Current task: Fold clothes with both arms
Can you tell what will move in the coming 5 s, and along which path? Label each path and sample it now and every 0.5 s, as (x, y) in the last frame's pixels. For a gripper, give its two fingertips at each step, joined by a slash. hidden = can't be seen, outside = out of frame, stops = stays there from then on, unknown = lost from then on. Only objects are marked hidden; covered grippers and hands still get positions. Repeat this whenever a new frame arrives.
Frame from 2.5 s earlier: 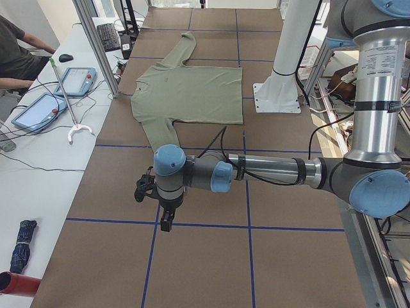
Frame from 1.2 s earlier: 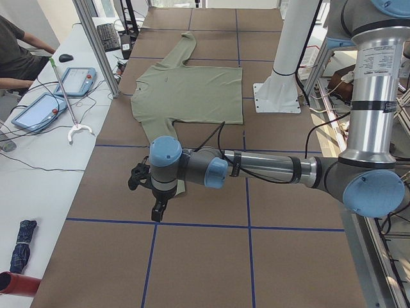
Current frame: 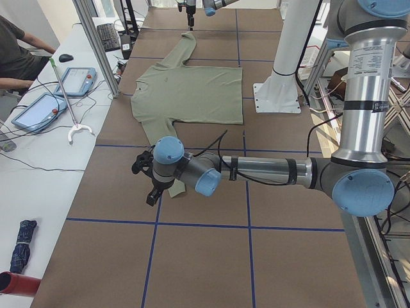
robot's right gripper: (191, 32)/(190, 27) (191, 36)/(189, 30) (189, 36)/(187, 31) (189, 36)/(188, 31) (189, 36)/(188, 33) (186, 34)/(186, 34) (185, 34)/(185, 34) (175, 34)/(175, 34) (162, 47)/(162, 47) (152, 67)/(152, 66) (162, 87)/(162, 87)

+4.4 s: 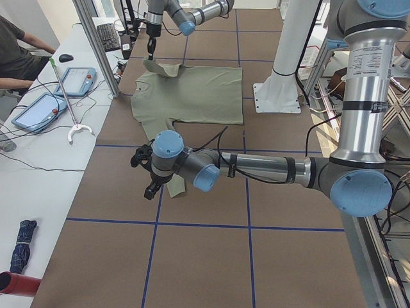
robot's left gripper: (151, 196)/(165, 178) (152, 196)/(165, 178) (152, 196)/(164, 178) (151, 196)/(164, 178) (156, 190)/(165, 171) (176, 185)/(178, 167) (177, 194)/(176, 177) (174, 198)/(173, 181) (175, 199)/(174, 182) (178, 199)/(177, 182) (182, 197)/(181, 180)
robot's right gripper: (151, 61)/(151, 61) (161, 85)/(161, 85) (165, 93)/(165, 93) (168, 100)/(169, 94) (168, 86)/(170, 79) (171, 58)/(174, 51) (181, 40)/(182, 33) (186, 36)/(186, 30) stops

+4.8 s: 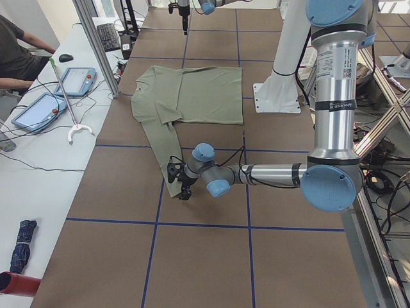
robot's left gripper: (180, 198)/(179, 182) (185, 194)/(184, 179) (187, 195)/(186, 180) (185, 194)/(184, 180) (185, 196)/(184, 181) (184, 193)/(183, 184) (183, 189)/(183, 186) (182, 186)/(182, 185) (175, 165)/(175, 165) (160, 125)/(160, 125) (154, 86)/(154, 86)
robot's right gripper: (186, 36)/(187, 30) (186, 36)/(186, 30) (186, 35)/(186, 29) (186, 35)/(186, 29) (186, 35)/(186, 29) (186, 35)/(187, 29) (186, 35)/(187, 29) (186, 35)/(187, 29) (189, 33)/(189, 27) (197, 27)/(198, 21) (203, 25)/(203, 19)

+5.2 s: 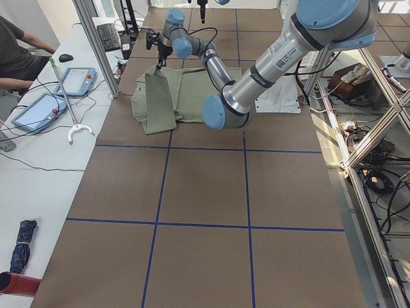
robot's left gripper: (161, 67)/(161, 67) (184, 60)/(184, 60) (189, 62)/(189, 62) (195, 56)/(195, 53) (194, 62)/(195, 50) (191, 73)/(194, 62) (192, 90)/(197, 78) (196, 100)/(202, 89) stops
robot's right gripper: (204, 24)/(204, 18) (204, 25)/(204, 18) (204, 25)/(205, 18) (204, 25)/(204, 19) (203, 25)/(203, 19) (202, 28)/(203, 23) (211, 38)/(213, 33) (227, 57)/(229, 51) (233, 68)/(234, 61) (236, 72)/(237, 64) (236, 73)/(237, 66)

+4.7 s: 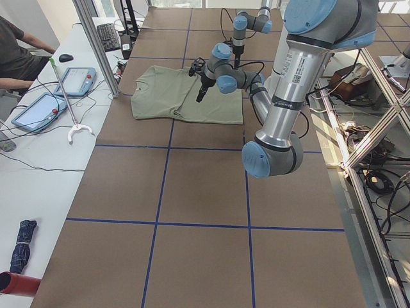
robot's left gripper: (198, 101)/(203, 90) (198, 101)/(203, 90) (198, 101)/(203, 90) (197, 101)/(203, 90) (205, 108)/(207, 95) (229, 116)/(228, 105) (234, 126)/(232, 115) (238, 126)/(237, 116) (240, 126)/(239, 117) (240, 123)/(239, 121) (243, 113)/(243, 113)
robot's right gripper: (236, 72)/(237, 65) (236, 73)/(237, 67) (237, 72)/(237, 69) (237, 71)/(237, 70) (236, 68)/(236, 68) (234, 66)/(234, 66) (233, 66)/(233, 66) (231, 65)/(232, 65) stops

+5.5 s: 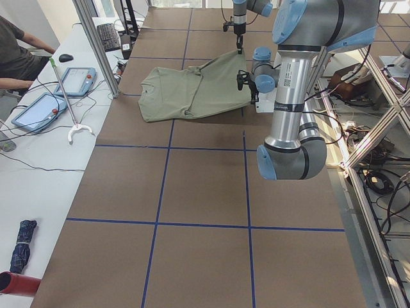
olive green long-sleeve shirt: (195, 90) (208, 87) (202, 88) (194, 90) (187, 92) stops
robot's left gripper: (253, 104)/(253, 103) (265, 92)/(265, 91) (245, 87)/(245, 87) (207, 96)/(207, 95) (178, 99)/(178, 99) (166, 109)/(166, 108) (163, 112)/(163, 112) (158, 113)/(158, 113) (158, 112)/(158, 112) (160, 112)/(160, 111) (160, 115)/(161, 103)
robot's right gripper: (240, 54)/(240, 54) (250, 44)/(250, 44) (227, 44)/(227, 44) (202, 44)/(202, 43) (180, 48)/(180, 48) (173, 56)/(173, 55) (171, 58)/(171, 58) (170, 59)/(170, 59) (168, 60)/(168, 59) (168, 61)/(168, 60) (169, 62)/(174, 57)

